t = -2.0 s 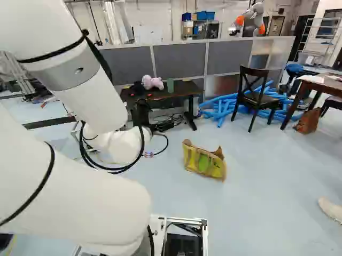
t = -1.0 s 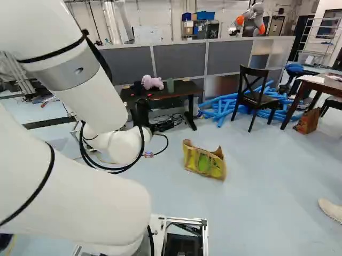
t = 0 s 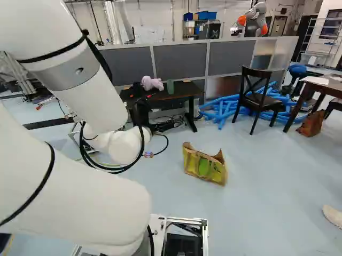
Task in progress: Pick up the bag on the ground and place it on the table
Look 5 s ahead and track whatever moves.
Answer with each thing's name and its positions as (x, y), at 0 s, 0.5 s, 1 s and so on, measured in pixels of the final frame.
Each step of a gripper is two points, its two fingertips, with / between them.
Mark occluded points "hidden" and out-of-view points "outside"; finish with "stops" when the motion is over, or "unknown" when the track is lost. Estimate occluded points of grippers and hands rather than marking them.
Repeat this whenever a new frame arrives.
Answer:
yellow and green burlap tote bag: (205, 165) (202, 169) (188, 172) (175, 177) (166, 186) (163, 192) stops
black gripper with orange fingertips: (174, 124)/(164, 105) (174, 124)/(164, 105) (174, 124)/(164, 105) (174, 124)/(164, 105) (174, 124)/(164, 105) (174, 124)/(164, 105) (174, 123)/(164, 104) (174, 122)/(165, 103) (173, 124)/(164, 105) (170, 127)/(162, 108) (168, 134)/(160, 114)

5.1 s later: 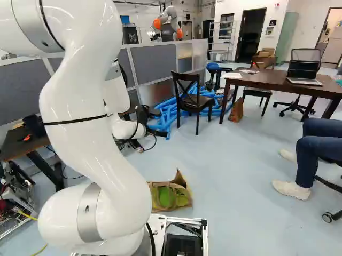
black gripper with orange fingertips: (167, 135)/(160, 115) (164, 142)/(156, 123) (161, 151)/(154, 131) (161, 157)/(153, 138) (162, 162)/(154, 143) (163, 167)/(154, 150) (162, 174)/(153, 159) (160, 180)/(153, 166) (158, 186)/(153, 171) (156, 190)/(153, 176) (154, 194)/(153, 181)

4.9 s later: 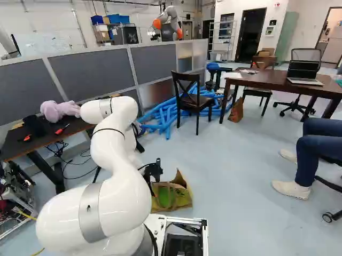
yellow and green burlap tote bag: (164, 193) (164, 193) (164, 193) (165, 193) (165, 193) (164, 191) (163, 188) (161, 187) (160, 187) (159, 188) (157, 187)
black gripper with orange fingertips: (154, 194)/(152, 181) (157, 195)/(155, 184) (160, 196)/(158, 187) (161, 194)/(160, 188) (161, 190)/(160, 188) (160, 187)/(159, 184) (159, 184)/(158, 181) (157, 182)/(157, 180) (156, 184)/(155, 181) (154, 185)/(154, 182) (152, 185)/(152, 182)

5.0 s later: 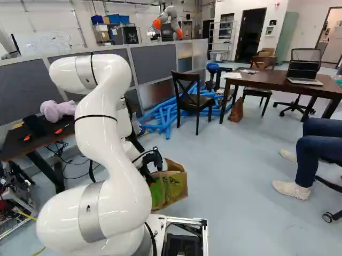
yellow and green burlap tote bag: (157, 187) (155, 185) (158, 186) (163, 182) (162, 174) (157, 166) (152, 160) (149, 157) (146, 155) (143, 151) (142, 148)
black gripper with orange fingertips: (152, 185)/(152, 182) (151, 183)/(151, 180) (152, 183)/(152, 181) (157, 178)/(157, 175) (158, 170)/(159, 168) (156, 163)/(157, 160) (152, 157)/(153, 155) (149, 155)/(150, 152) (148, 152)/(149, 150) (148, 148)/(150, 146) (149, 145)/(151, 142)

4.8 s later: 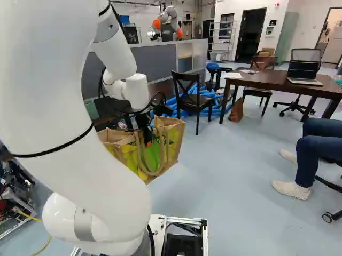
yellow and green burlap tote bag: (142, 149) (141, 146) (142, 141) (144, 135) (146, 127) (144, 118) (140, 113) stops
black gripper with orange fingertips: (149, 146)/(151, 144) (149, 142)/(152, 140) (152, 135)/(154, 132) (156, 128)/(158, 125) (158, 120)/(160, 117) (156, 112)/(159, 109) (155, 106)/(157, 104) stops

